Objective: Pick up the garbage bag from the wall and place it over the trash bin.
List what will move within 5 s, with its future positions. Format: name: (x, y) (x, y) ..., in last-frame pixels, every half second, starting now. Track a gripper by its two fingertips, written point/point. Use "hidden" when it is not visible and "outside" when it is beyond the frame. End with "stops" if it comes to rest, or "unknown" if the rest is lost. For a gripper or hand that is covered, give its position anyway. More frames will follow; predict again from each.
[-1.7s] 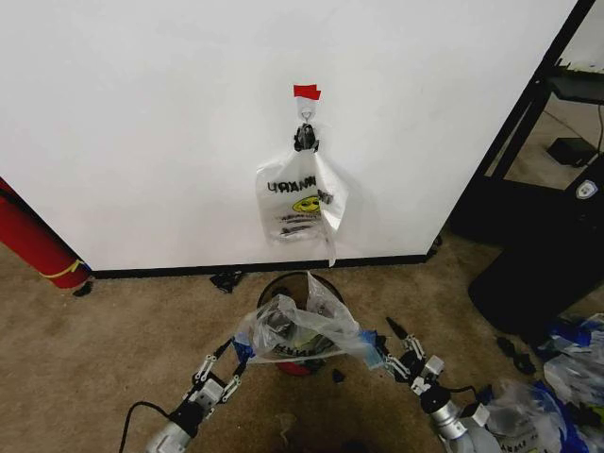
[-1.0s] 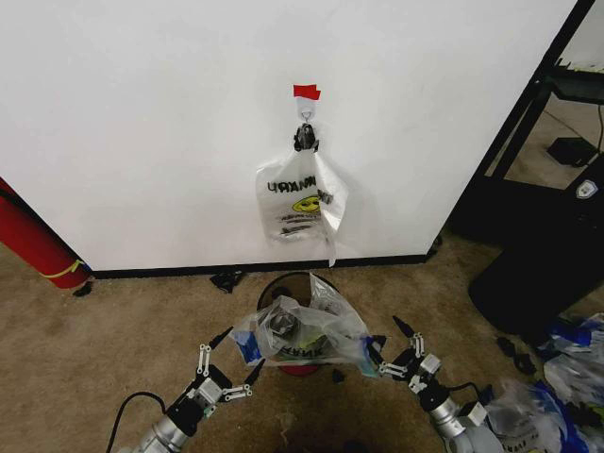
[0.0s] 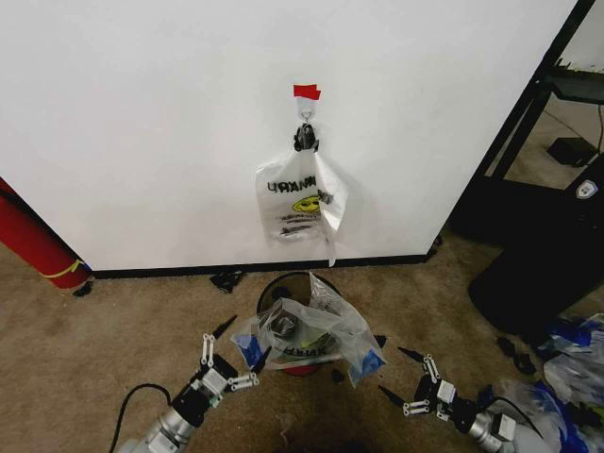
clear plastic bag with blue tape: (310, 331) (310, 331) (310, 331) (312, 333) (315, 334) (317, 335) (322, 338) (322, 323) (317, 301) (313, 307) (320, 311)
red and black trash bin: (301, 320) (301, 320) (301, 320) (302, 321) (304, 321) (305, 322) (308, 327) (305, 318) (300, 305) (297, 312) (303, 317)
robot's left gripper: (237, 321)/(269, 350) (229, 258)/(263, 283) (290, 242)/(310, 270) (294, 254)/(307, 282) (291, 265)/(300, 285) (295, 277)/(297, 282) (279, 294)/(279, 294) (270, 301)/(270, 301) (259, 296)/(260, 296) (259, 307)/(259, 307) (260, 313)/(265, 310)
robot's right gripper: (399, 350)/(383, 384) (413, 281)/(391, 315) (474, 244)/(432, 255) (490, 248)/(446, 256) (482, 256)/(440, 263) (478, 260)/(437, 266) (473, 258)/(433, 265) (465, 259)/(425, 266) (465, 264)/(426, 270) (458, 269)/(419, 275) (457, 266)/(418, 273)

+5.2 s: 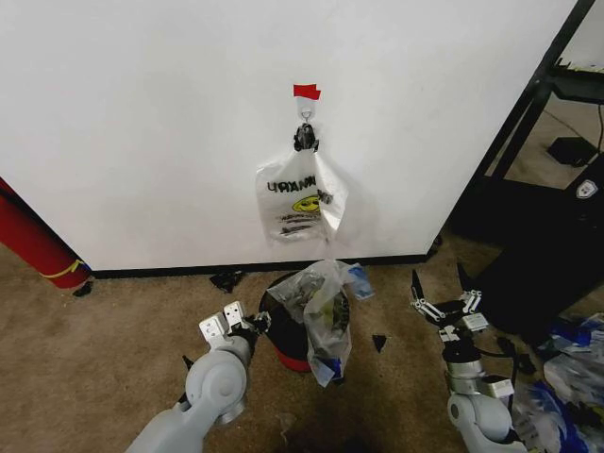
robot's left gripper: (255, 316)/(268, 310) (238, 280)/(268, 276) (240, 269)/(272, 271) (246, 283)/(278, 288) (243, 283)/(275, 289) (249, 272)/(283, 277) (303, 287)/(334, 307) (308, 289)/(326, 300) (306, 284)/(308, 285) (296, 286)/(296, 286) (299, 287)/(299, 287)
robot's right gripper: (455, 265)/(416, 273) (452, 266)/(414, 273) (447, 268)/(409, 276) (447, 269)/(409, 276) (445, 269)/(407, 278) (434, 279)/(397, 290) (411, 288)/(377, 302) (406, 291)/(372, 305) (399, 295)/(366, 308) (363, 298)/(337, 304) (342, 296)/(326, 298)

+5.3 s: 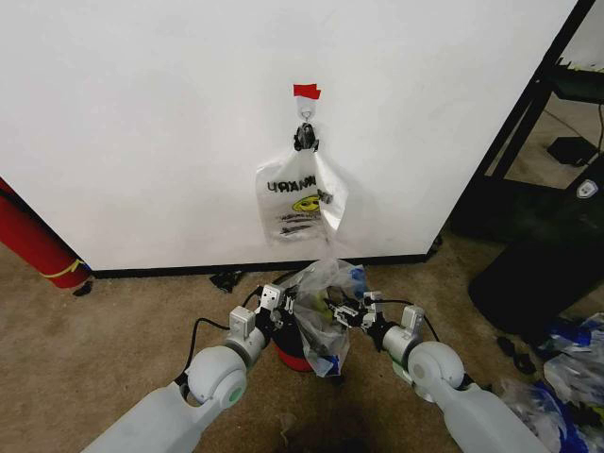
clear plastic bag with blue tape: (324, 310) (324, 310) (329, 310) (337, 309) (338, 308) (334, 306) (338, 304) (334, 308) (331, 310) (328, 310) (327, 317)
red and black trash bin: (306, 318) (306, 319) (311, 316) (327, 307) (341, 303) (345, 302) (349, 301) (344, 305) (337, 306) (337, 306) (334, 314)
robot's left gripper: (298, 286)/(298, 286) (297, 288)/(297, 288) (302, 290)/(302, 290) (295, 293)/(295, 293) (274, 292)/(274, 292) (267, 289)/(267, 289) (274, 289)/(290, 298) (295, 283)/(321, 315) (304, 284)/(318, 306) (311, 295)/(313, 298) (296, 277)/(297, 277)
robot's right gripper: (342, 299)/(327, 301) (340, 302)/(329, 303) (338, 299)/(338, 299) (365, 290)/(365, 290) (384, 285)/(384, 285) (379, 288)/(378, 288) (387, 284)/(387, 284) (378, 282)/(378, 282) (373, 281)/(372, 281) (370, 280)/(370, 280) (371, 285)/(371, 285)

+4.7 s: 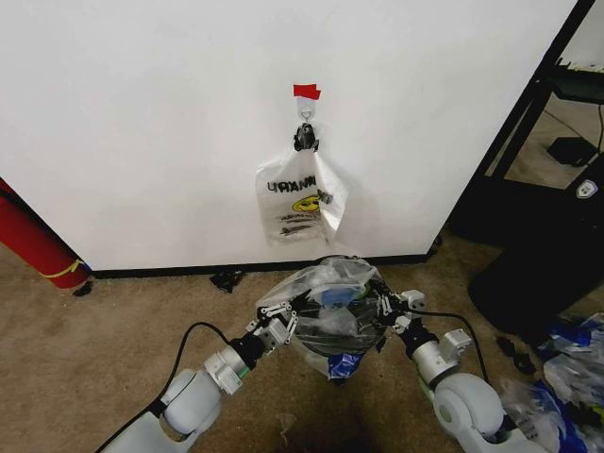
clear plastic bag with blue tape: (327, 310) (327, 321) (331, 320) (343, 304) (355, 288) (357, 281) (354, 281) (353, 281) (349, 278) (343, 279) (331, 286)
red and black trash bin: (337, 306) (332, 319) (334, 320) (345, 302) (357, 284) (359, 277) (357, 277) (356, 277) (352, 277) (344, 279) (332, 287)
robot's left gripper: (309, 291)/(309, 291) (288, 267)/(288, 268) (272, 276)/(272, 276) (255, 269)/(268, 272) (275, 315)/(305, 320) (305, 331)/(335, 342) (314, 322)/(333, 329) (326, 329)/(327, 330) (313, 333)/(313, 333) (294, 329)/(294, 329) (254, 316)/(269, 324)
robot's right gripper: (372, 282)/(372, 282) (365, 289)/(365, 289) (359, 293)/(359, 294) (373, 291)/(373, 291) (400, 277)/(400, 277) (399, 274)/(399, 274) (395, 274)/(395, 274) (395, 274)/(395, 274) (393, 272)/(393, 272) (379, 277)/(379, 277) (377, 277)/(377, 277)

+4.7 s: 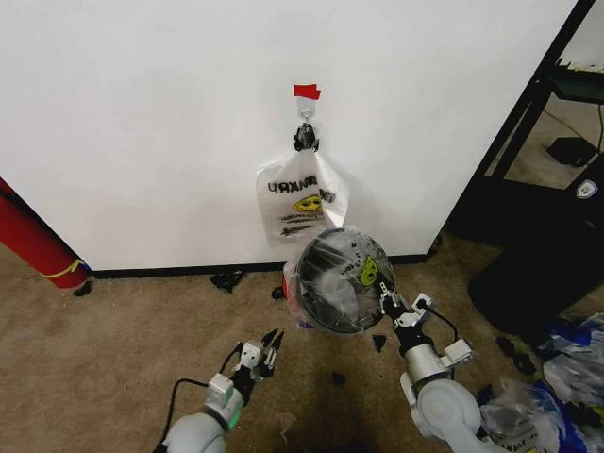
clear plastic bag with blue tape: (340, 280) (326, 290) (311, 300) (300, 300) (294, 302) (286, 312) (281, 317) (278, 320) (275, 323) (276, 322) (272, 327)
red and black trash bin: (341, 280) (326, 291) (312, 303) (300, 304) (294, 305) (287, 314) (283, 319) (281, 322) (280, 325) (281, 324) (277, 327)
robot's left gripper: (282, 330)/(286, 332) (247, 284)/(272, 292) (293, 286)/(317, 299) (299, 305)/(302, 306) (299, 308)/(299, 308) (295, 307)/(295, 307) (291, 298)/(291, 298) (284, 287)/(284, 287) (293, 293)/(293, 293) (295, 287)/(295, 287) (293, 286)/(293, 286)
robot's right gripper: (379, 275)/(379, 275) (367, 281)/(367, 281) (346, 286)/(346, 286) (340, 285)/(340, 285) (334, 287)/(334, 287) (322, 296)/(322, 296) (316, 304)/(316, 304) (315, 307)/(315, 307) (314, 306)/(314, 306) (316, 305)/(316, 305) (312, 311)/(311, 312)

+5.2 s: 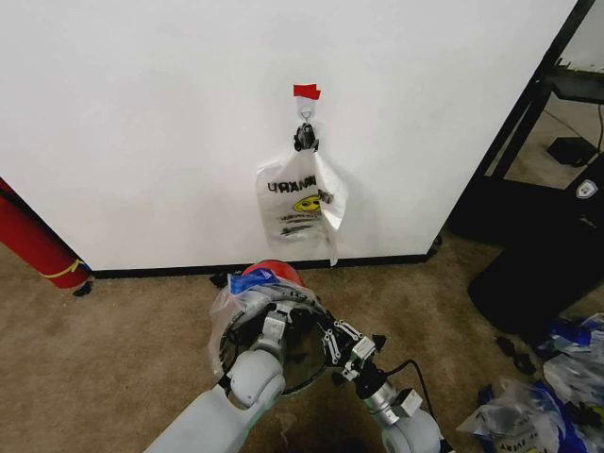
clear plastic bag with blue tape: (270, 328) (286, 310) (311, 298) (325, 293) (324, 295) (323, 297) (322, 304) (325, 310) stops
red and black trash bin: (275, 327) (290, 313) (311, 300) (323, 293) (321, 296) (320, 298) (323, 303) (325, 313) stops
robot's left gripper: (294, 288)/(294, 288) (304, 306)/(304, 306) (297, 271)/(307, 277) (255, 262)/(287, 278) (243, 262)/(281, 279) (214, 264)/(251, 276) (190, 287)/(225, 295) (197, 289)/(232, 298) (199, 289)/(234, 298) (201, 260)/(242, 264) (197, 240)/(239, 244)
robot's right gripper: (314, 308)/(313, 308) (330, 292)/(330, 292) (356, 285)/(356, 285) (365, 284)/(365, 284) (363, 287)/(363, 287) (360, 288)/(360, 288) (357, 295)/(357, 294) (362, 299)/(360, 298) (370, 306)/(353, 299) (410, 256)/(374, 260) (462, 267)/(414, 269)

